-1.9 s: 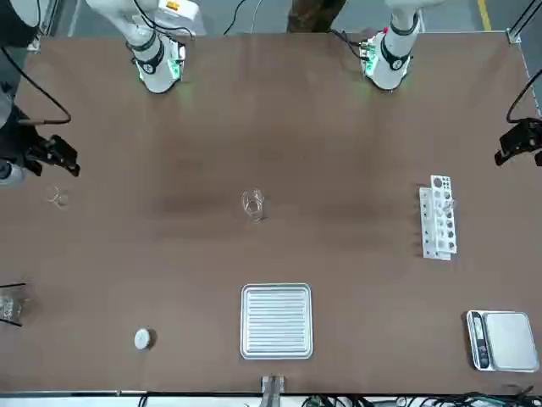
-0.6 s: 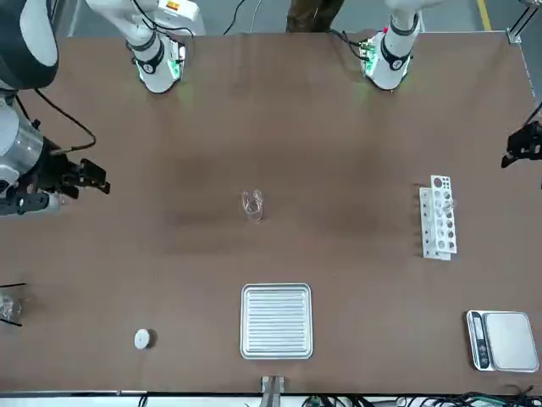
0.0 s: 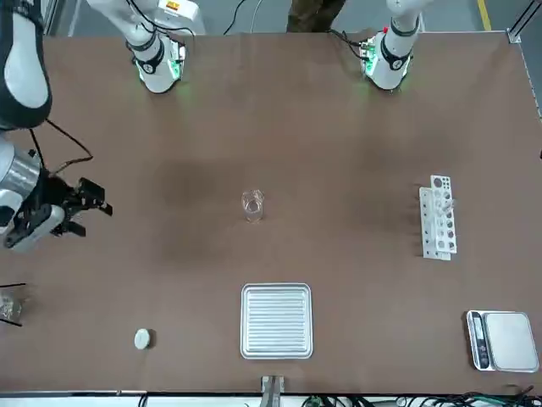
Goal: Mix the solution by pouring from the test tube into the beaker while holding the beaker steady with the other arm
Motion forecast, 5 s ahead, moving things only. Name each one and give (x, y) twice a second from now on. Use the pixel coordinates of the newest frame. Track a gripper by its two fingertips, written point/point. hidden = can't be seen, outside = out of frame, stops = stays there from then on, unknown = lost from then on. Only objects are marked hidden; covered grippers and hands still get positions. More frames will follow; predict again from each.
left gripper: (112, 211)/(86, 234) (127, 215)/(108, 251) (158, 212)/(151, 250) (192, 206)/(187, 242) (206, 202)/(203, 236) (216, 197)/(213, 230) (225, 195)/(222, 227) (233, 194)/(230, 225) (241, 192)/(238, 223) (243, 194)/(239, 224) (247, 191)/(244, 222)
right gripper: outside outside (517, 168)/(527, 209) (491, 181)/(496, 221) (468, 191)/(473, 226) (455, 197)/(458, 228) (449, 199)/(451, 226) (445, 200)/(447, 223) (440, 202)/(442, 220) (440, 205)/(441, 215) (442, 204)/(443, 213)

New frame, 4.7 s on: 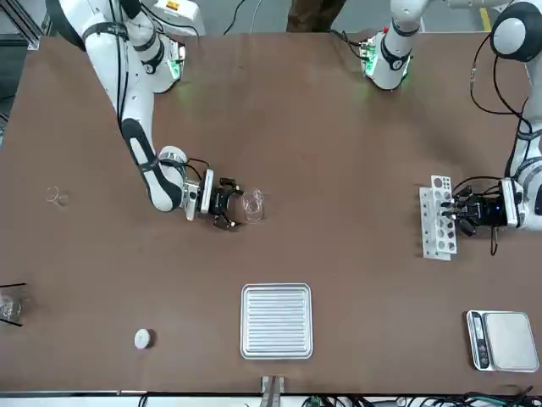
clear glass test tube: (442, 209) (443, 208) (444, 208) (445, 208) (445, 208) (448, 210) (451, 212) (443, 216) (435, 220) (418, 225) (400, 230)
left gripper: (245, 192)/(241, 223) (249, 190)/(245, 221) (252, 187)/(248, 219) (254, 187)/(250, 217) (256, 187)/(252, 216) (257, 187)/(253, 215) stops
right gripper: (440, 205)/(441, 214) (443, 203)/(444, 212) (446, 201)/(447, 211) (446, 199)/(448, 209) (446, 197)/(450, 206) (450, 196)/(454, 205) (456, 195)/(457, 204) (446, 199)/(448, 209) (437, 203)/(438, 213) (417, 208)/(417, 218) (397, 214)/(396, 223)

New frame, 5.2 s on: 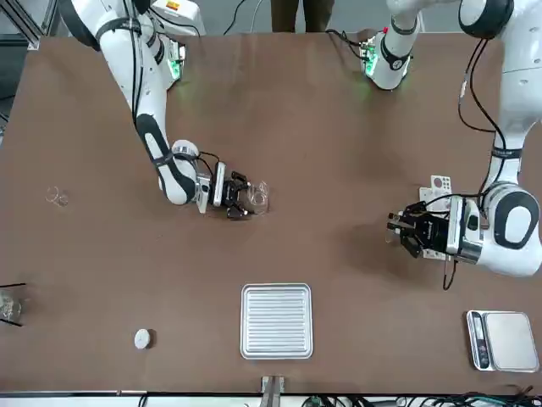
clear glass test tube: (393, 232) (365, 224) (336, 215) (308, 207) (295, 195) (289, 190) (286, 190) (285, 192) (286, 193) stops
right gripper: (389, 216)/(388, 226) (360, 207)/(358, 217) (331, 199)/(329, 208) (302, 190)/(299, 199) (289, 179)/(286, 187) (282, 175)/(278, 184) (278, 177)/(274, 186) (275, 181)/(272, 191) (273, 184)/(271, 193) (272, 185)/(270, 194) (270, 188)/(269, 196)

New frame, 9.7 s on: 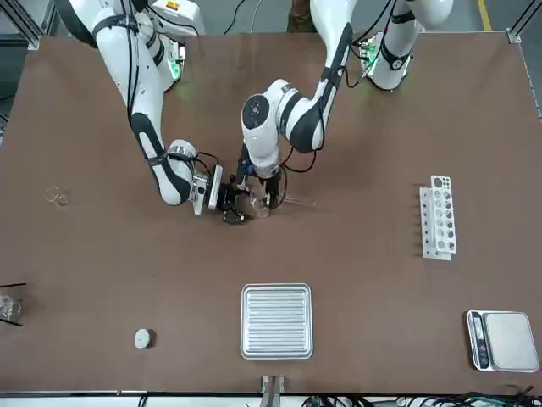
clear glass test tube: (290, 199) (291, 199) (292, 199) (292, 198) (289, 196) (288, 197) (289, 198) (306, 213) (343, 239) (384, 249) (400, 234)
right gripper: (273, 194)/(271, 203) (273, 194)/(271, 203) (273, 194)/(272, 203) (272, 194)/(271, 203) (269, 192)/(268, 201) (268, 194)/(267, 203) (270, 194)/(269, 204) (287, 209)/(285, 219) (325, 231)/(321, 240) (361, 231)/(358, 241) (386, 217)/(383, 227)

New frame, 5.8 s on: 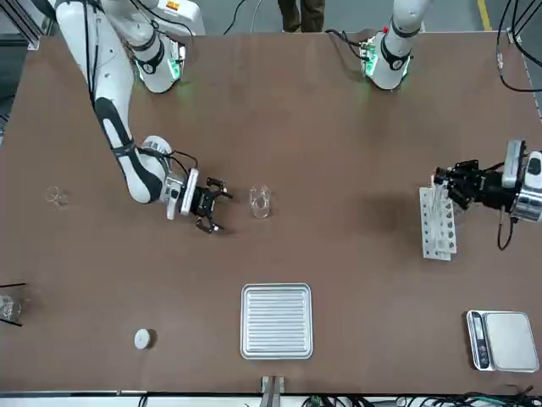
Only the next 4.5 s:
clear glass test tube: (435, 193) (446, 194) (456, 195) (452, 196) (451, 198) (451, 199) (451, 200) (448, 201) stops
left gripper: (233, 198)/(224, 229) (219, 205)/(210, 238) (205, 213)/(196, 247) (192, 230)/(177, 262) (173, 232)/(162, 258) (153, 231)/(147, 248) (134, 229)/(132, 239) (107, 228)/(106, 236) (76, 206)/(75, 214) (51, 163)/(49, 172)
right gripper: (437, 170)/(434, 179) (449, 169)/(447, 178) (462, 168)/(459, 177) (459, 172)/(458, 181) (459, 174)/(458, 184) (460, 176)/(458, 185) (461, 178)/(459, 187) (458, 181)/(456, 190) (457, 183)/(456, 192) (453, 187)/(452, 196)

